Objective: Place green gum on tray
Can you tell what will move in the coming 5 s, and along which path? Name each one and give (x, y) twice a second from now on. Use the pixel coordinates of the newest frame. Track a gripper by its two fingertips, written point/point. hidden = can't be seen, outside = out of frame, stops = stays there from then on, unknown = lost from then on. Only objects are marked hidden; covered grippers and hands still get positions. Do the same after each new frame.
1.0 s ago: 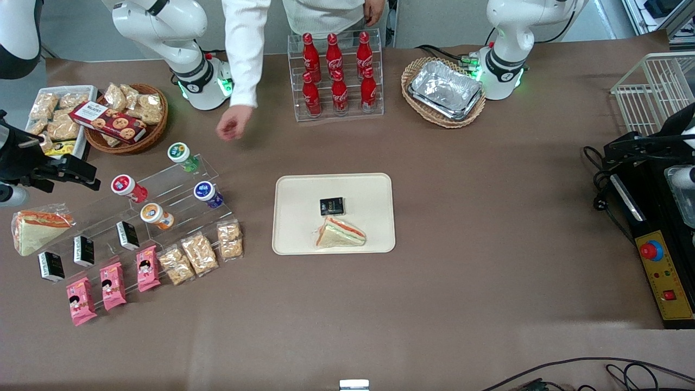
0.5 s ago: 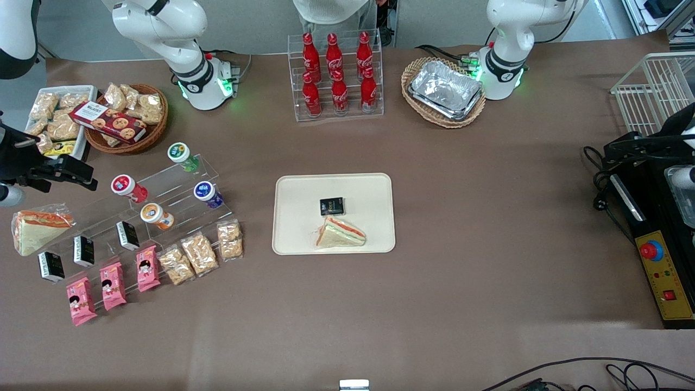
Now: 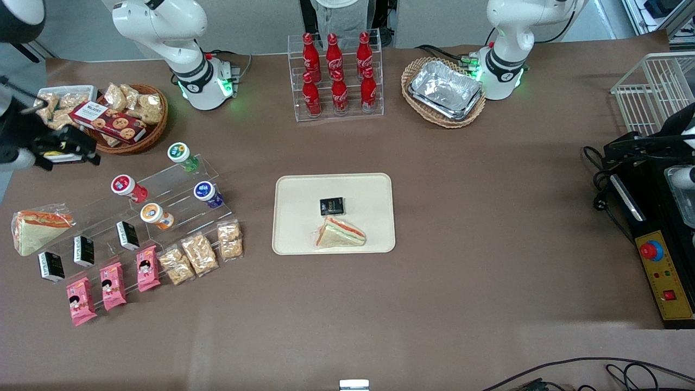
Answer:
green gum bottle: (184, 157) (184, 157) (184, 157) (184, 157) (184, 157) (184, 157) (184, 157) (184, 158) (167, 151) (147, 143) (156, 149)
gripper: (55, 169)/(98, 164) (86, 142)/(125, 137) (118, 156)/(153, 151) (151, 158)/(183, 154) (159, 158)/(189, 155) (161, 156)/(191, 153) (162, 159)/(192, 155) (171, 162)/(189, 160) (163, 156)/(182, 154) (130, 141)/(152, 138) (137, 148)/(161, 148)

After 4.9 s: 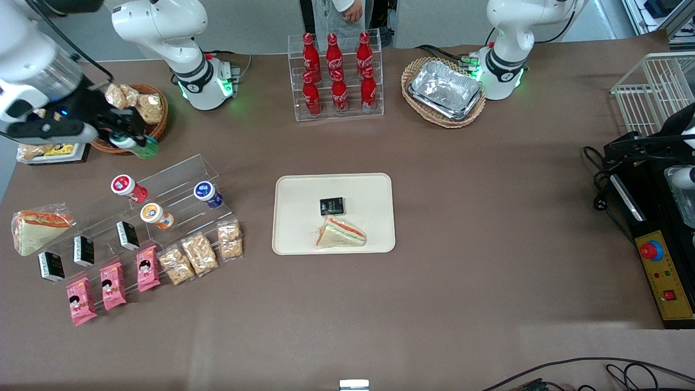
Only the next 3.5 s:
green gum bottle: (137, 144) (220, 163) (272, 180) (288, 192) (293, 196) stops
gripper: (120, 145)/(144, 143) (217, 156)/(239, 160) (264, 184)/(282, 189) (277, 192)/(292, 198) (280, 195)/(295, 201) (276, 192)/(300, 202) (273, 193)/(298, 204) (232, 167)/(265, 177)

